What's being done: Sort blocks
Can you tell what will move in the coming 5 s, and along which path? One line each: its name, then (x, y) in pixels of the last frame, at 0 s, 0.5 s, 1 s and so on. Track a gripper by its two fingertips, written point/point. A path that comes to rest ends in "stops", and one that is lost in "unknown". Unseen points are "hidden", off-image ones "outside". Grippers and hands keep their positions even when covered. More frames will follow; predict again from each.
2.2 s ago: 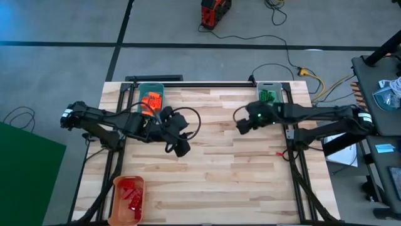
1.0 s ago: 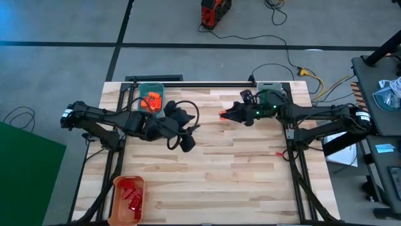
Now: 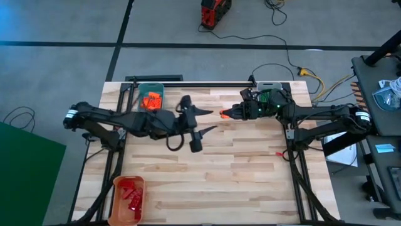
orange block: (224, 114) (224, 114) (224, 114) (224, 115) (224, 115) (224, 115) (223, 115) (221, 115) (214, 116) (191, 116) (173, 110)
left gripper: (214, 112)/(217, 126) (223, 109)/(227, 123) (226, 108)/(229, 121) (228, 108)/(230, 120) (229, 109)/(231, 119) (229, 109)/(231, 119) (228, 109)/(230, 119) (225, 109)/(227, 120) (218, 110)/(220, 120) (192, 112)/(194, 119) (172, 106)/(175, 114)

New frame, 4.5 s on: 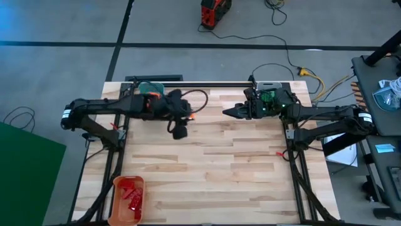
orange block: (191, 116) (173, 110) (154, 104) (151, 106) (151, 108) (150, 108) (150, 108) (151, 109) (151, 110) (151, 110) hidden
left gripper: (192, 112)/(194, 119) (172, 106)/(175, 114) (153, 100)/(157, 108) (149, 103)/(154, 110) (149, 105)/(154, 111) (148, 105)/(154, 111) (147, 105)/(155, 111) (146, 104)/(156, 112) (146, 101)/(156, 110) (153, 95)/(160, 108) (168, 94)/(171, 107)
right gripper: (222, 111)/(224, 114) (222, 111)/(224, 114) (222, 112)/(224, 114) (222, 112)/(224, 114) (222, 112)/(224, 114) (222, 112)/(224, 114) (222, 112)/(224, 114) (222, 112)/(224, 114) (222, 111)/(225, 114) (223, 107)/(228, 111) (228, 96)/(231, 101)

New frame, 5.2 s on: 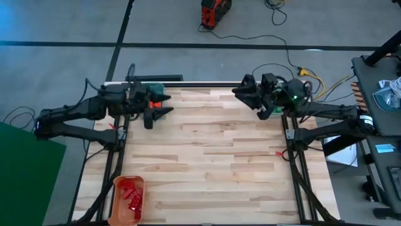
left gripper: (171, 97)/(174, 109) (150, 102)/(145, 118) (131, 107)/(127, 124) (132, 108)/(125, 123) (135, 113)/(128, 129) (140, 120)/(133, 135) (142, 124)/(136, 140) (145, 126)/(138, 142) stops
right gripper: (231, 90)/(234, 95) (264, 88)/(267, 93) (291, 98)/(296, 103) (297, 104)/(303, 109) (294, 109)/(299, 113) (289, 115)/(293, 119) (270, 123)/(274, 126) (266, 130)/(270, 131) (261, 133)/(266, 134) (254, 127)/(257, 129) (253, 127)/(256, 128)

